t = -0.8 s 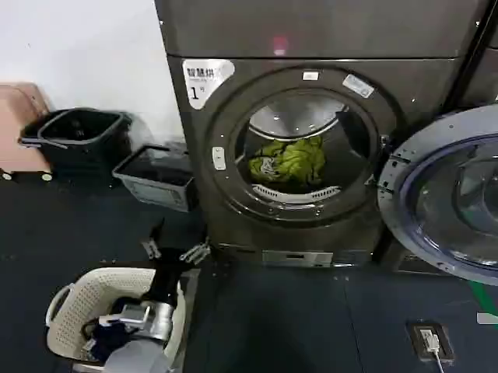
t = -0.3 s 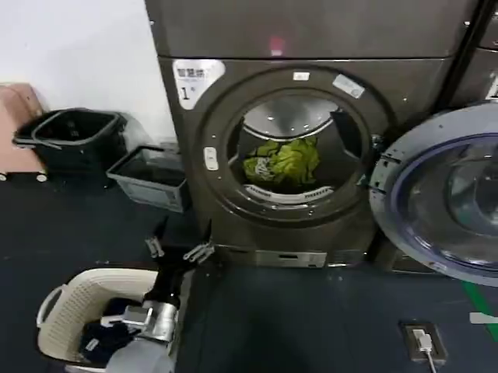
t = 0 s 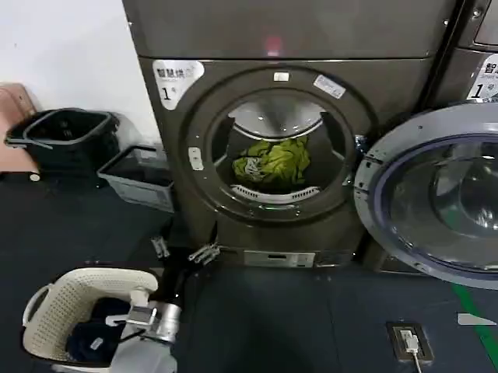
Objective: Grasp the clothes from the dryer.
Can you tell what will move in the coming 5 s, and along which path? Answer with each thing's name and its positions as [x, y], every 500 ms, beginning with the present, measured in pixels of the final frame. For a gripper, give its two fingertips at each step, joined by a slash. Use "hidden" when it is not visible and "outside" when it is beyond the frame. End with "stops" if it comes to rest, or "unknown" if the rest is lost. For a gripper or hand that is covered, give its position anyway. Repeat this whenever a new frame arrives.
green garment: [272, 162] [258, 162] [247, 162] [238, 162] [236, 164] [235, 174] [233, 184] [231, 194] [225, 203] [220, 213] [216, 221]
robot's left gripper: [181, 224]/[214, 229] [185, 224]/[217, 228] [189, 226]/[221, 230] [189, 224]/[222, 229] [189, 223]/[222, 228] [190, 223]/[222, 228] [190, 224]/[222, 229] [191, 223]/[223, 228] [191, 223]/[223, 228] [190, 212]/[221, 216] [205, 168]/[231, 170]

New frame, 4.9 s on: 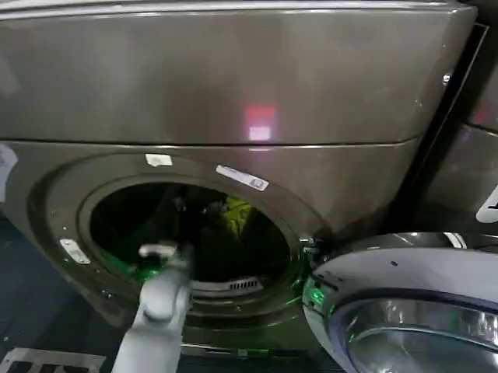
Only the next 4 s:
green garment: [216, 221] [219, 222] [222, 222] [224, 224] [223, 225] [226, 224] [230, 218] [219, 211] [213, 211]
robot's left gripper: [201, 176]/[228, 179] [225, 152]/[247, 157] [255, 185]/[264, 203] [226, 209]/[228, 228] [220, 230]/[220, 230] [224, 233]/[224, 233] [254, 188]/[254, 188] [227, 154]/[227, 154] [212, 151]/[212, 151]

